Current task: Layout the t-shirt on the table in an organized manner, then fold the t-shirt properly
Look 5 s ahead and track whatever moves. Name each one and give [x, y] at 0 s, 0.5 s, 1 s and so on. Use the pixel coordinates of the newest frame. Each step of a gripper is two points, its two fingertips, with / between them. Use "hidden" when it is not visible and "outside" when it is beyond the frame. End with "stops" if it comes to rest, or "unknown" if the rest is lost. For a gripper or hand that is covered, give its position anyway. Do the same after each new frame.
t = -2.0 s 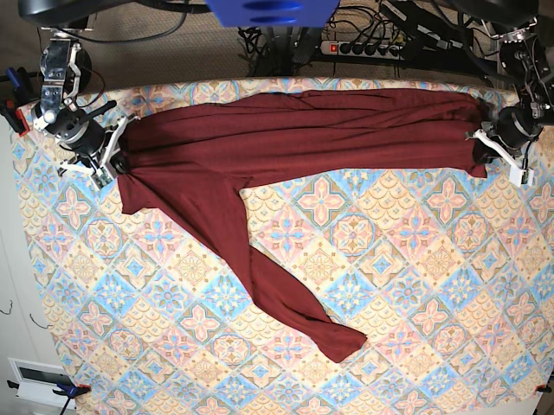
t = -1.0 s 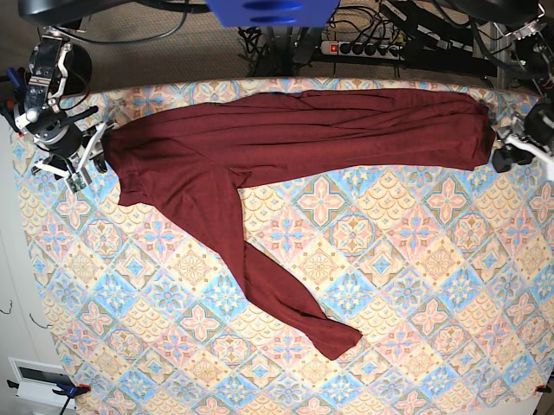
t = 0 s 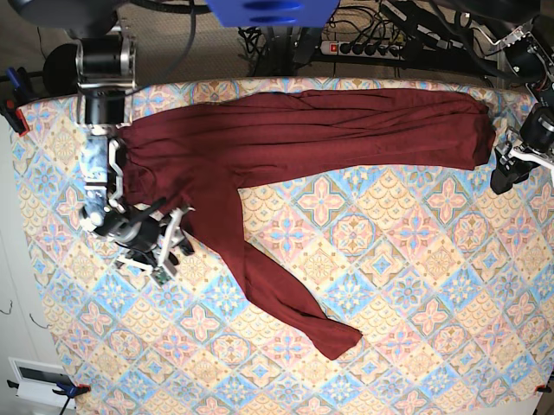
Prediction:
dark red long-sleeved shirt: [269, 168] [269, 168] [269, 168] [277, 164] [284, 161] [292, 157] stops
robot's left gripper: [508, 176]/[492, 184] [508, 177]/[492, 186] [508, 177]/[492, 186] [508, 177]/[492, 186] [508, 177]/[492, 186] [508, 177]/[492, 186] [496, 178]/[479, 186] [452, 237]/[432, 238] [365, 266]/[345, 269] [325, 265]/[303, 268] [315, 258]/[294, 268]
robot's right gripper: [186, 241]/[173, 250] [224, 251]/[212, 258] [239, 261]/[227, 267] [232, 240]/[221, 246] [216, 234]/[215, 235] [269, 181]/[268, 183] [289, 125]/[288, 127] [269, 113]/[263, 130] [216, 155]/[204, 168] [211, 158]/[200, 171] [211, 158]/[199, 171]

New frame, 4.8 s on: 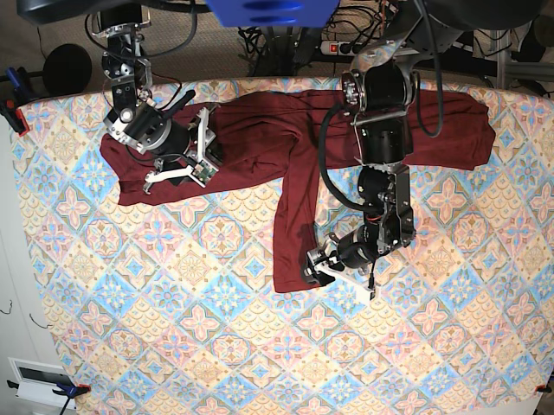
dark red long-sleeved shirt: [292, 153] [292, 153] [292, 153] [294, 152] [297, 147] [296, 144] [293, 142] stops
robot's left gripper: [324, 261]/[302, 270] [296, 247]/[275, 258] [289, 247]/[289, 247] [335, 250]/[335, 250] [398, 226]/[398, 226] [471, 193]/[471, 193] [464, 149]/[464, 149] [473, 136]/[470, 136] [498, 138]/[491, 139] [512, 143]/[489, 155] [478, 138]/[455, 151]
robot's right gripper: [211, 157]/[199, 171] [198, 164]/[185, 177] [174, 185]/[159, 194] [163, 184]/[148, 191] [163, 185]/[148, 193] [164, 184]/[149, 192] [178, 182]/[163, 191] stops

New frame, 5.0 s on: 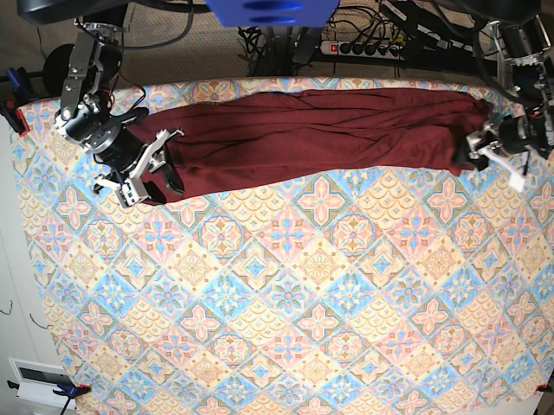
dark red long-sleeved shirt: [293, 141] [293, 140] [293, 139] [293, 139] [293, 139] [293, 139] [293, 140] [331, 147] [342, 150] [327, 149] [320, 149]
robot's left gripper: [478, 138]/[455, 151] [472, 129]/[448, 139] [485, 145]/[477, 147] [481, 151]/[477, 152] [509, 129]/[483, 133] [480, 129]/[455, 134] [449, 132]/[446, 133] [515, 165]/[512, 167] [492, 184]/[488, 184] [446, 164]/[442, 164] [427, 164]/[423, 165]
robot's right gripper: [180, 182]/[165, 191] [177, 195]/[162, 204] [176, 194]/[161, 203] [176, 193]/[161, 202] [178, 193]/[163, 202] [177, 193]/[162, 202] [177, 194]/[162, 203] [176, 194]/[161, 203] [176, 193]/[161, 202] [172, 192]/[157, 201] [171, 192]/[156, 201]

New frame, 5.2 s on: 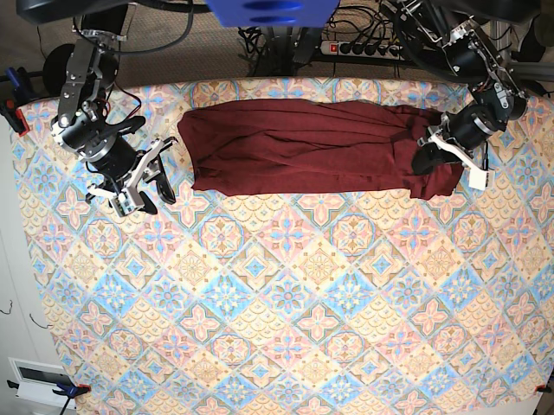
dark red long-sleeved shirt: [319, 149] [315, 149] [317, 149] [317, 149] [317, 149] [317, 149] [317, 149] [319, 149] [318, 148] [296, 155] [255, 168]
robot's left gripper: [418, 163]/[414, 163] [388, 169]/[381, 169] [438, 183]/[422, 181] [466, 168]/[448, 169] [465, 167]/[448, 168] [465, 167]/[448, 168] [465, 167]/[447, 168] [465, 167]/[447, 168] [466, 168]/[448, 169] [462, 172]/[445, 172] [461, 171]/[444, 171]
robot's right gripper: [171, 192]/[156, 201] [171, 191]/[156, 200] [172, 188]/[157, 197] [203, 152]/[184, 167] [208, 145]/[190, 154] [208, 143]/[192, 150] [204, 143]/[187, 150] [227, 137]/[213, 143] [246, 135]/[239, 138] [196, 162]/[195, 162] [153, 193]/[151, 193]

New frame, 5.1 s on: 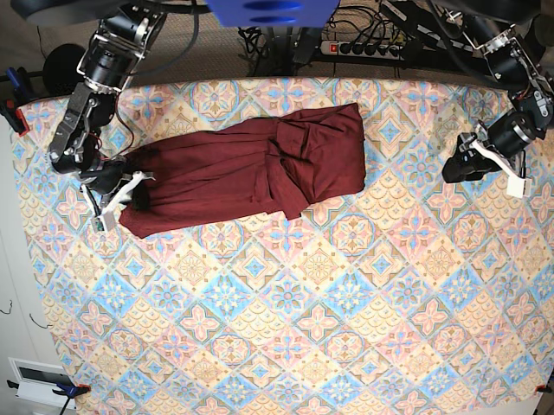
dark red long-sleeved shirt: [248, 169] [262, 167] [272, 166] [281, 164] [283, 165] [284, 166] [284, 168] stops
robot's right gripper: [148, 195]/[146, 195] [198, 209]/[196, 210] [280, 192]/[279, 195] [307, 175]/[305, 178] [320, 196]/[318, 199] [329, 174]/[325, 188] [257, 195]/[249, 206] [219, 190]/[200, 204] [240, 210]/[221, 222] [246, 218]/[228, 228] [245, 218]/[228, 227]

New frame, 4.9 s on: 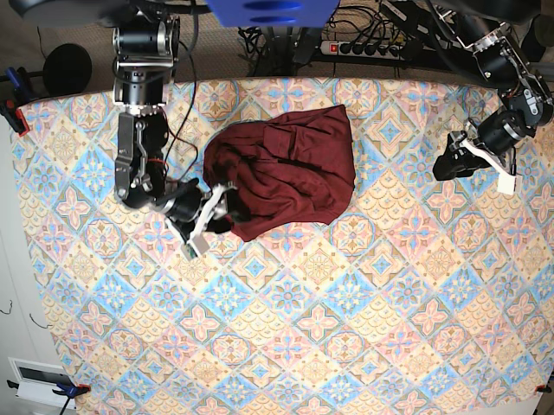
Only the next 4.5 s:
robot's right gripper: [246, 206]/[229, 215] [238, 224]/[236, 225] [249, 218]/[225, 231] [250, 215]/[228, 226] [239, 225]/[237, 226] [266, 215]/[263, 218] [257, 240]/[230, 255] [256, 233]/[230, 243] [259, 229]/[257, 229] [270, 213]/[269, 213]

